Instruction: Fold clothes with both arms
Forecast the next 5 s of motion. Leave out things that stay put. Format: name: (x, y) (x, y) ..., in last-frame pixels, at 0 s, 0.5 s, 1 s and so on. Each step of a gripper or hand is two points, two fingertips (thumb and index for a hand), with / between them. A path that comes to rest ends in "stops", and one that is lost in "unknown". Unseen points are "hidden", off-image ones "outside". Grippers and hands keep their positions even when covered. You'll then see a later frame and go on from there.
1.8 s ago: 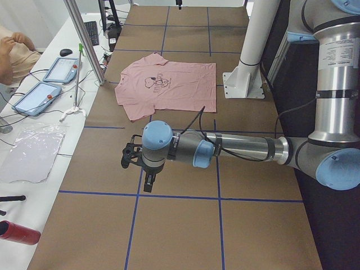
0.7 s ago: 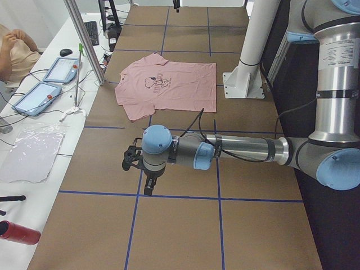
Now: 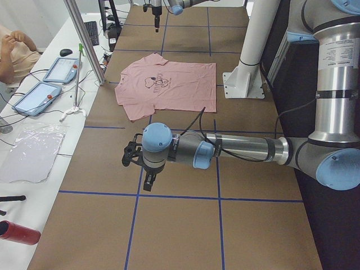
robot's left gripper: (149, 186)/(156, 166) (149, 184)/(156, 164) (148, 184)/(155, 164) (148, 183)/(155, 164) (148, 183)/(155, 163) (148, 182)/(155, 162) (148, 180)/(155, 160) (148, 176)/(155, 157) (143, 155)/(148, 136) (133, 123)/(137, 108) (129, 119)/(132, 108)
robot's right gripper: (158, 32)/(159, 28) (152, 47)/(156, 42) (151, 55)/(155, 51) (153, 56)/(156, 52) (154, 55)/(157, 52) (155, 54)/(155, 54) (151, 56)/(152, 56) (149, 65)/(149, 65) (145, 67)/(147, 65) (146, 61)/(152, 57) (156, 51)/(161, 48)

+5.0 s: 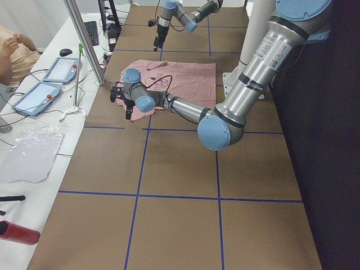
robot's left gripper: (129, 119)/(132, 107) (129, 123)/(132, 113) (132, 123)/(134, 116) (133, 119)/(133, 118) (133, 107)/(133, 107) (134, 98)/(134, 98) (134, 96)/(135, 95) (142, 92)/(143, 82) (156, 94)/(157, 82) (159, 97)/(160, 86) (160, 99)/(160, 87)
robot's right gripper: (156, 52)/(160, 49) (158, 49)/(162, 46) (158, 49)/(162, 46) (158, 49)/(162, 46) (157, 49)/(162, 46) (157, 49)/(162, 46) (158, 49)/(162, 47) (160, 50)/(164, 47) (183, 57)/(187, 53) (204, 65)/(209, 60) (208, 65)/(214, 61)

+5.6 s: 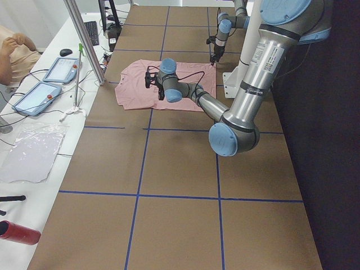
hand on the right: (16, 41)/(12, 38) (15, 41)/(11, 37) (15, 40)/(10, 37) (14, 39)/(9, 36) (15, 39)/(10, 36) (10, 36)/(5, 31) (8, 34)/(2, 29) stops
robot's left gripper: (160, 98)/(160, 87) (160, 98)/(160, 87) (160, 98)/(160, 87) (161, 97)/(161, 85) (178, 97)/(176, 85) (199, 102)/(195, 92) (207, 110)/(203, 100) (212, 113)/(207, 105) (214, 114)/(210, 107) (214, 113)/(212, 109) (216, 106)/(215, 106)

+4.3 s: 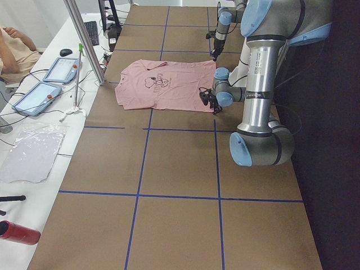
pink t-shirt: (166, 86) (167, 85) (168, 84) (166, 84) (160, 84) (155, 85) (152, 85) (150, 85) stops
hand on the right: (8, 34)/(3, 29) (9, 34)/(3, 29) (9, 34)/(3, 29) (9, 34)/(3, 29) (9, 34)/(3, 29) (9, 34)/(3, 29) (11, 37)/(5, 32) (13, 40)/(8, 36) (15, 42)/(10, 39) stops
robot's left gripper: (215, 114)/(211, 107) (214, 109)/(214, 109) (219, 102)/(219, 102) (221, 93)/(221, 93) (203, 91)/(203, 91) (167, 93)/(167, 93) (142, 93)/(142, 92) (132, 93)/(132, 92) (129, 99)/(129, 99) (131, 103)/(130, 102) (132, 104)/(132, 102)
robot's right gripper: (215, 61)/(215, 61) (215, 61)/(215, 61) (215, 57)/(215, 57) (215, 53)/(215, 53) (195, 50)/(195, 50) (167, 49)/(167, 49) (150, 48)/(150, 48) (142, 51)/(142, 51) (139, 56)/(139, 56) stops

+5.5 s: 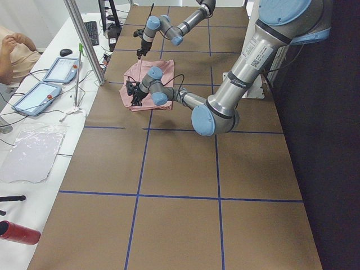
pink t-shirt: (148, 85) (148, 85) (148, 85) (148, 85) (149, 84) (159, 79) (175, 76) (190, 74) stops
robot's left gripper: (133, 106)/(133, 103) (134, 105)/(133, 102) (134, 105)/(134, 102) (134, 105)/(134, 102) (134, 105)/(134, 102) (134, 104)/(134, 102) (138, 98)/(138, 95) (152, 91)/(150, 81) (180, 93)/(177, 85) (191, 97)/(189, 91) (192, 98)/(189, 92)
robot's right gripper: (140, 60)/(145, 57) (163, 58)/(169, 55) (170, 61)/(175, 58) (171, 63)/(175, 60) (173, 61)/(173, 61) (187, 53)/(187, 52) (222, 53)/(222, 53) (223, 54)/(227, 51) (202, 47)/(209, 44) (198, 46)/(205, 44) (198, 47)/(204, 44)

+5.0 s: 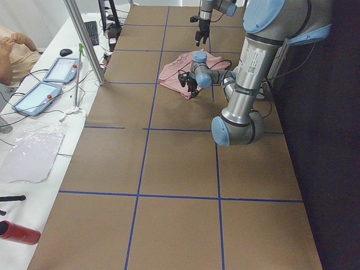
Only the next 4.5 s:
pink t-shirt: (193, 73) (193, 73) (192, 74) (190, 74) (176, 81) (168, 85) (164, 87) stops
robot's left gripper: (192, 97)/(190, 92) (191, 99)/(188, 93) (190, 98)/(188, 95) (181, 97)/(181, 97) (149, 97)/(149, 97) (127, 97)/(127, 97) (135, 94)/(134, 88) (143, 92)/(141, 85) stops
robot's right gripper: (198, 47)/(204, 44) (198, 47)/(204, 44) (198, 47)/(204, 45) (198, 47)/(204, 45) (198, 48)/(204, 45) (197, 49)/(203, 47) (195, 62)/(201, 60) (192, 74)/(197, 71) (191, 77)/(196, 74) (191, 78)/(196, 75)

